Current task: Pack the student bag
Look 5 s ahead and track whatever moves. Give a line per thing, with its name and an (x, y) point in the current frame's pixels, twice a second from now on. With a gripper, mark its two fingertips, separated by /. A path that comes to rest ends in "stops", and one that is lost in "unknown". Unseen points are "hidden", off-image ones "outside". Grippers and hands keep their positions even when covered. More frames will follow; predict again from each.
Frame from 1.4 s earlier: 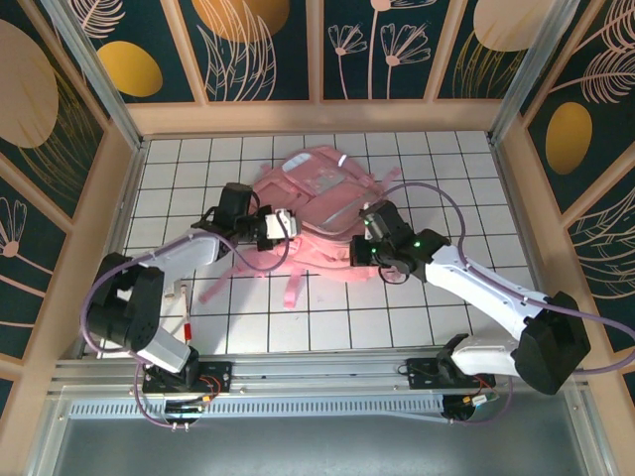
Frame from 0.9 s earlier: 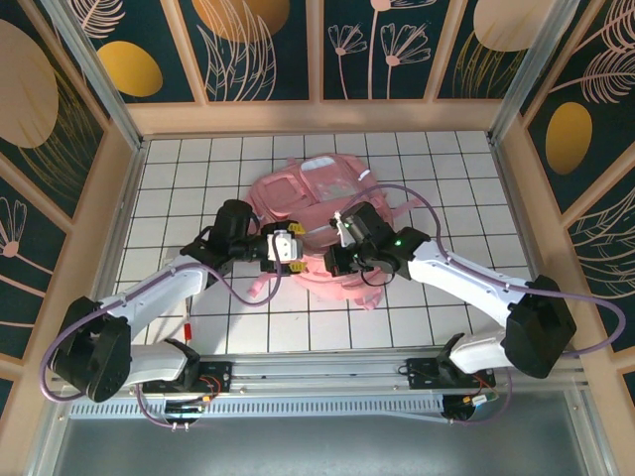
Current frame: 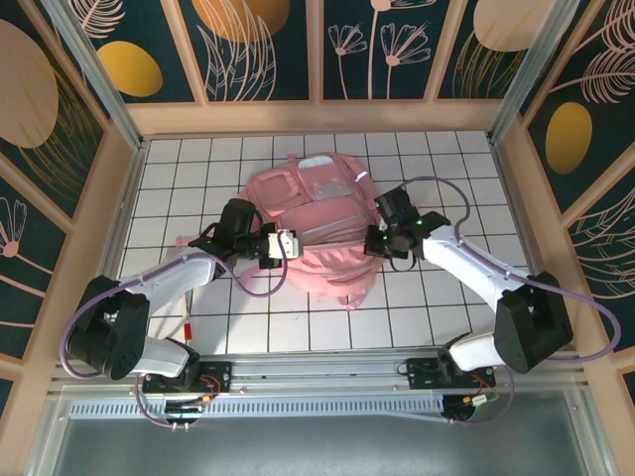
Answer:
pink backpack: (314, 224) (323, 222) (333, 221) (342, 219) (334, 220) (326, 221) (322, 223) stops
robot's left gripper: (300, 247)/(301, 247) (281, 218)/(283, 232) (304, 236)/(303, 261) (317, 235)/(317, 252) (314, 234)/(314, 235) (307, 241)/(307, 242) (309, 239)/(308, 262) (303, 224)/(301, 244) (302, 224)/(299, 249) (298, 229)/(297, 244) (294, 225)/(294, 225)
robot's right gripper: (371, 248)/(371, 248) (358, 246)/(358, 246) (336, 265)/(336, 265) (328, 263)/(328, 263) (346, 256)/(346, 256) (386, 236)/(386, 236) (391, 212)/(406, 212) (372, 220)/(383, 210) (365, 232)/(372, 219) (358, 236)/(364, 222) (364, 248)/(367, 231)

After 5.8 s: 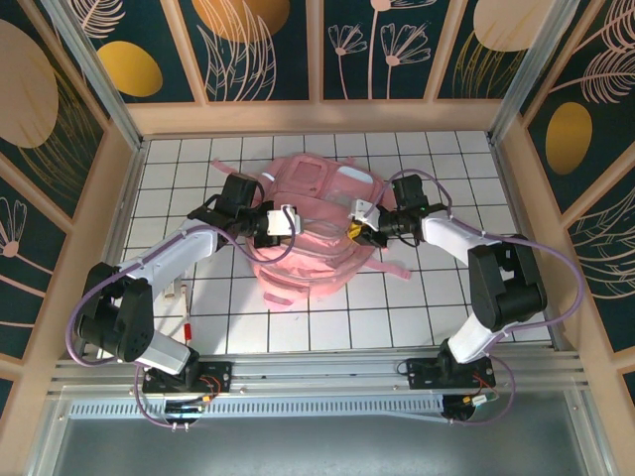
pink backpack: (317, 224) (319, 225) (326, 230) (331, 237) (333, 239) (334, 240) (335, 241) (334, 240) (334, 240) (333, 239) (331, 225)
robot's left gripper: (295, 229)/(295, 229) (294, 226)/(294, 226) (313, 234)/(313, 234) (323, 242)/(323, 242) (332, 239)/(332, 239) (333, 237)/(334, 237) (335, 241)/(335, 241) (338, 237)/(338, 237) (334, 238)/(334, 238) (335, 237)/(335, 237) (325, 202)/(328, 213)
robot's right gripper: (348, 236)/(349, 230) (348, 239)/(348, 239) (322, 266)/(322, 265) (348, 236)/(361, 226) (360, 242)/(372, 240) (359, 244)/(359, 244) (332, 253)/(332, 253) (340, 259)/(349, 247) (369, 244)/(372, 226) (363, 231)/(363, 220) (355, 218)/(355, 217)

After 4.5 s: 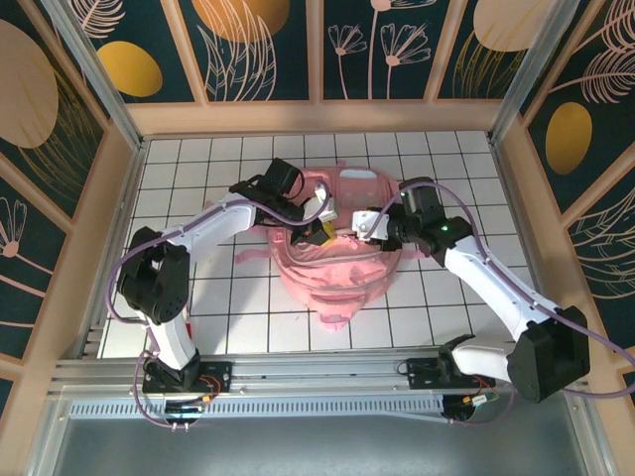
pink backpack: (333, 240) (331, 226) (331, 220) (331, 221) (331, 221) (326, 225) (326, 230) (332, 236) (335, 241) (335, 247) (335, 247)
robot's left gripper: (335, 238)/(335, 238) (328, 207)/(330, 216) (312, 214)/(325, 215) (319, 229)/(332, 226) (326, 227)/(328, 227) (303, 226)/(304, 226) (274, 227)/(274, 227) (293, 241)/(293, 241) (282, 225)/(282, 225) (269, 217)/(278, 219) (245, 217)/(275, 221)
robot's right gripper: (363, 232)/(364, 219) (356, 219)/(356, 218) (345, 221)/(346, 220) (339, 223)/(340, 223) (340, 222)/(340, 221) (342, 221)/(343, 220) (348, 228)/(349, 224) (309, 234)/(310, 223) (316, 231)/(317, 229) (323, 238)/(323, 236) (321, 235)/(321, 233)

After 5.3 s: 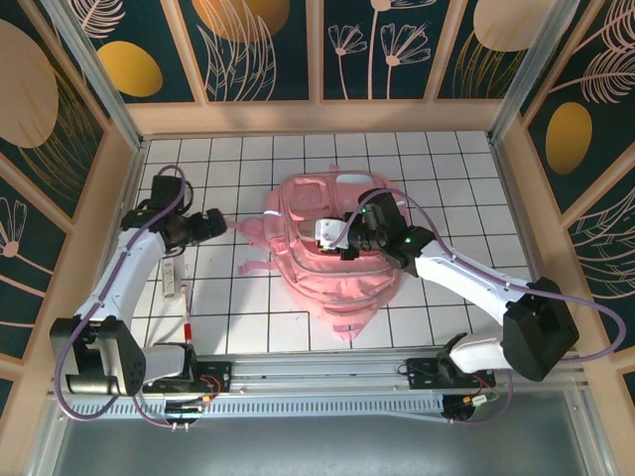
slim white stationery box: (170, 277) (170, 277) (170, 277) (174, 275) (171, 262) (211, 252) (252, 243) (269, 239) (290, 241) (348, 235) (407, 229)
white marker with red cap: (186, 312) (186, 312) (186, 312) (192, 311) (200, 310) (195, 310) (189, 310) (195, 310) (184, 310) (190, 311) (197, 311)
robot's left gripper: (185, 240)/(219, 227) (150, 270)/(183, 254) (160, 273)/(184, 262) (166, 270)/(180, 262) (160, 257)/(173, 248) (187, 239)/(196, 228) (243, 229)/(252, 220) (260, 227)/(268, 217) (256, 223)/(271, 206) (325, 231)/(337, 250) (326, 238)/(328, 267)
robot's right gripper: (317, 242)/(318, 230) (318, 243)/(319, 225) (322, 244)/(330, 203) (335, 194)/(368, 171) (335, 195)/(370, 180) (340, 203)/(372, 205) (288, 242)/(307, 244) (262, 252)/(277, 252) (287, 251)/(292, 251) (397, 222)/(401, 226) (401, 232)/(405, 236)

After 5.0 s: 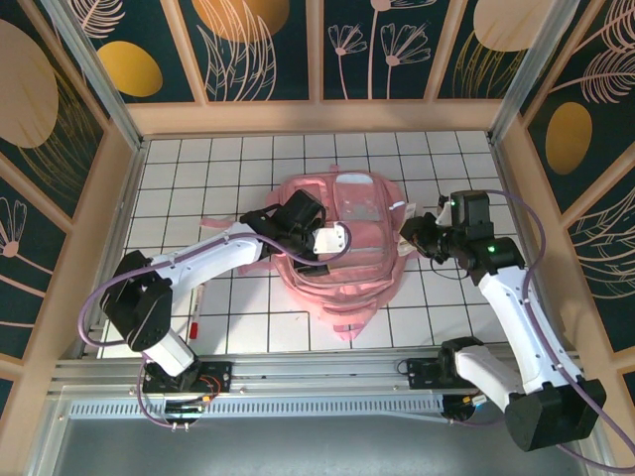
pink backpack: (337, 247) (337, 245) (339, 233) (339, 233) (344, 236) (349, 239) (343, 233) (343, 235) (336, 225) stops
slim white stationery box: (407, 229) (406, 232) (379, 256) (362, 253) (363, 244) (363, 235) hidden (352, 223) (341, 212) hidden hidden
white marker with red cap: (197, 311) (189, 311) (185, 310) (186, 310) stops
robot's left gripper: (326, 238)/(328, 266) (328, 246)/(328, 264) (332, 232)/(332, 232) (339, 219)/(339, 219) (352, 208)/(352, 208) (358, 218)/(358, 218) (347, 200)/(348, 201) (347, 205)/(347, 205) (323, 189)/(325, 194) (206, 176)/(241, 180) (178, 272)/(213, 259)
robot's right gripper: (401, 232)/(405, 236) (400, 235)/(403, 239) (371, 260)/(375, 263) (353, 256)/(356, 260) (339, 267)/(342, 271) (362, 229)/(364, 235) (347, 210)/(353, 234) (373, 222)/(380, 243) (363, 217)/(386, 225) (348, 230)/(363, 205) (344, 231)/(351, 209)

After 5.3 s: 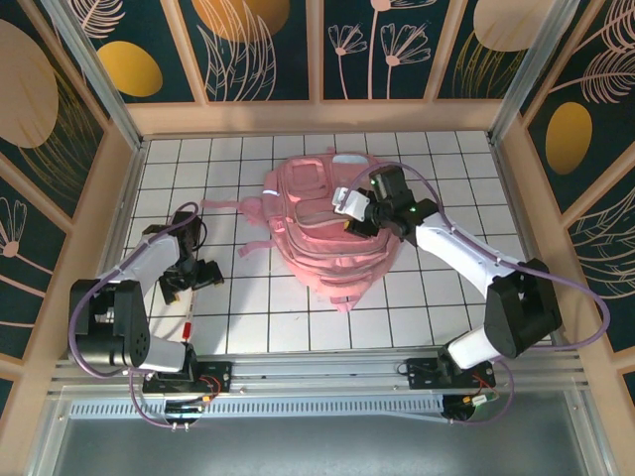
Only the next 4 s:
pink backpack: (332, 225) (332, 225) (332, 225) (332, 225) (332, 225) (335, 224) (340, 222) (345, 221) (346, 220)
white marker with red cap: (190, 310) (192, 310) (204, 309) (217, 306) (242, 284) (274, 256) hidden hidden hidden
robot's left gripper: (180, 299)/(212, 286) (189, 302)/(210, 293) (199, 301)/(209, 294) (202, 299)/(205, 297) (229, 276)/(231, 275) (315, 213)/(317, 213) (350, 210)/(350, 212) (352, 206)/(353, 208) (354, 212)/(355, 214)
robot's right gripper: (347, 223)/(353, 203) (351, 219)/(357, 199) (349, 222)/(355, 203) (348, 229)/(353, 209) (343, 217)/(347, 207) (346, 198)/(347, 195) (354, 191)/(356, 189) stops

